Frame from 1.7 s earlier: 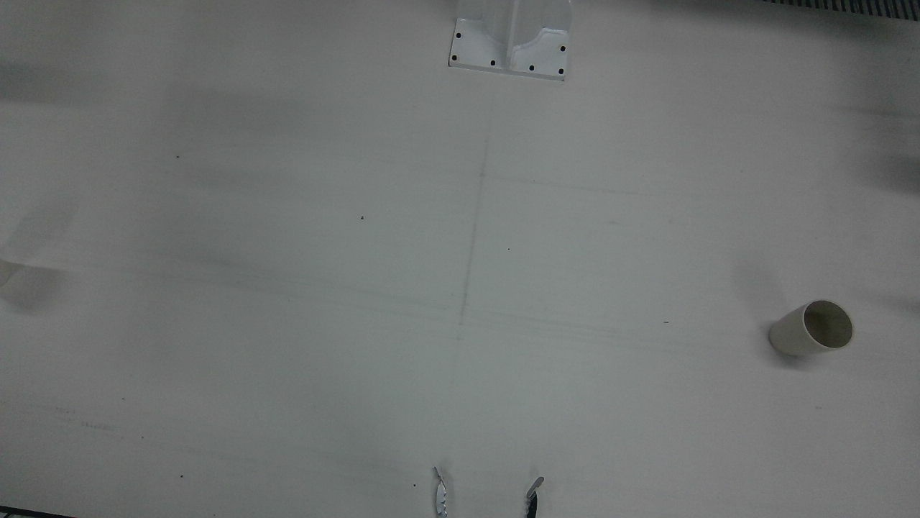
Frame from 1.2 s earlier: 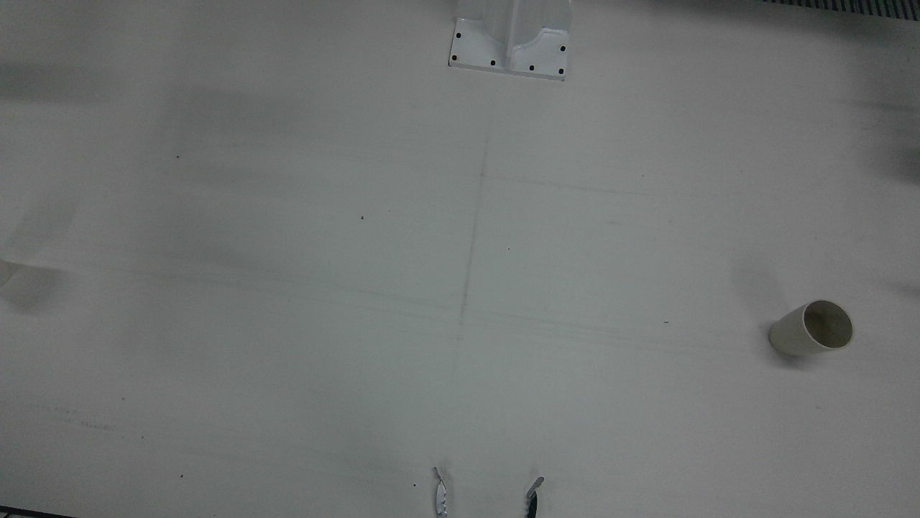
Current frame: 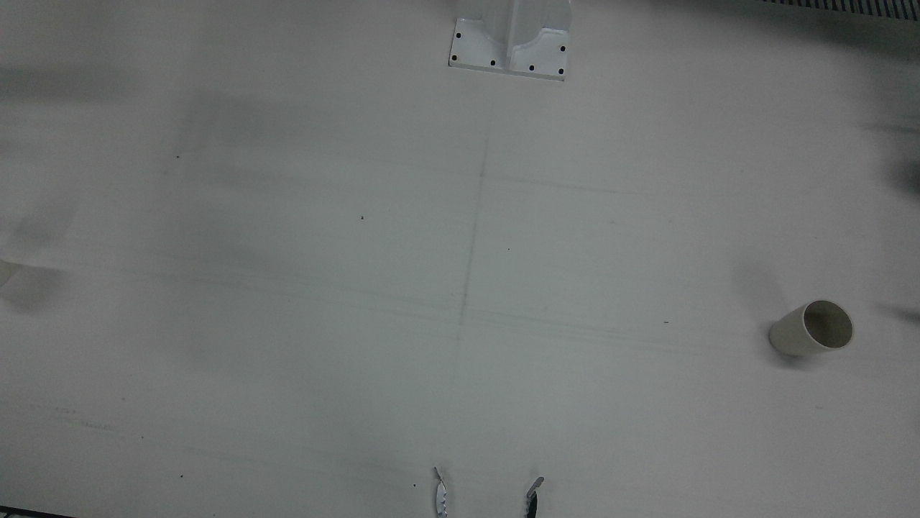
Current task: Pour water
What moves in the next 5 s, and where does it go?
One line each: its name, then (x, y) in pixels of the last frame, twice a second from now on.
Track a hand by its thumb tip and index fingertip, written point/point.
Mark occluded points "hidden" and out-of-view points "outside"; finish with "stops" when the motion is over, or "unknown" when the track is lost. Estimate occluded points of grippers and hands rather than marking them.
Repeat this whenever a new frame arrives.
single paper cup: (811, 329) (811, 329) (811, 329) (811, 329) (812, 329) (805, 326) (799, 323) (777, 310) (730, 285) (705, 278) (705, 279)
right robot hand: outside outside outside (812, 288)/(831, 408) (792, 285)/(807, 405) (780, 290)/(798, 379) (769, 295)/(789, 353) (743, 286)/(764, 324) (696, 261)/(714, 300) (670, 254)/(687, 293) (671, 255)/(689, 294)

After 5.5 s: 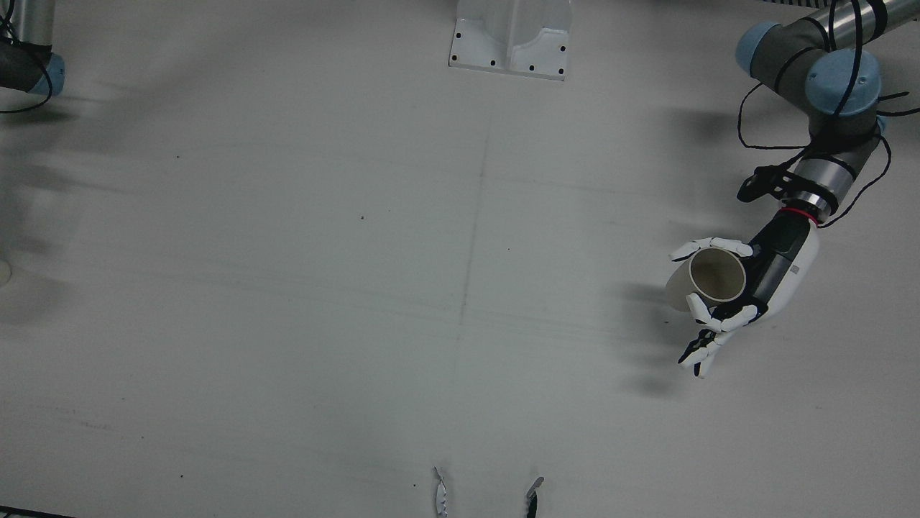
single paper cup: (706, 281) (696, 277) (686, 273) (620, 258) (491, 233) (462, 225) (493, 228) (543, 238) (635, 262) (726, 286) (779, 303)
stack of paper cups: (0, 269) hidden hidden hidden (83, 55) hidden hidden hidden hidden hidden hidden
right robot hand: (673, 256)/(690, 296) (664, 252)/(680, 292) (655, 248)/(671, 287) (593, 234)/(601, 273) (471, 208)/(465, 247) (440, 200)/(432, 240) (464, 202)/(461, 245) (510, 211)/(513, 255) (603, 236)/(613, 279) (696, 261)/(713, 303) (747, 278)/(768, 322)

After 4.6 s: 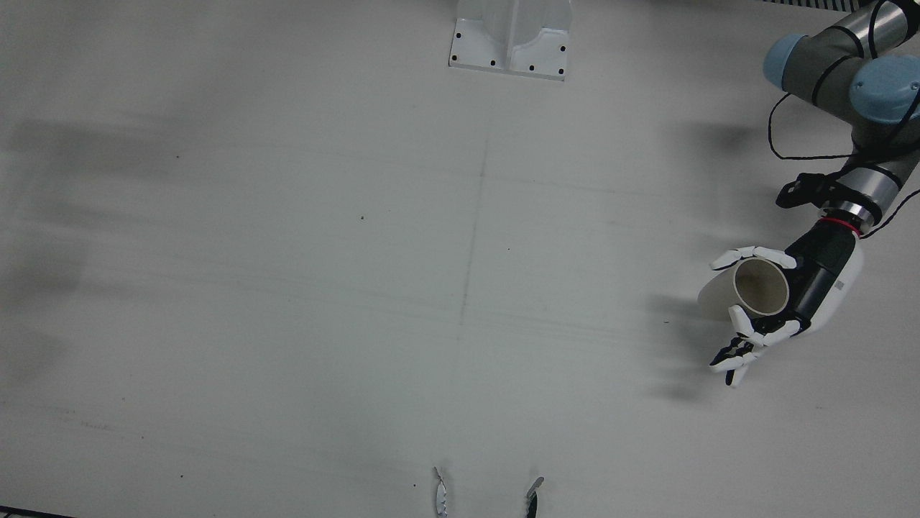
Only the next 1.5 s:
single paper cup: (745, 291) (787, 307) (830, 323) (852, 331)
right robot hand: (714, 266)/(733, 308) (755, 281)/(777, 326) (796, 296)/(822, 343) (818, 304)/(845, 353)

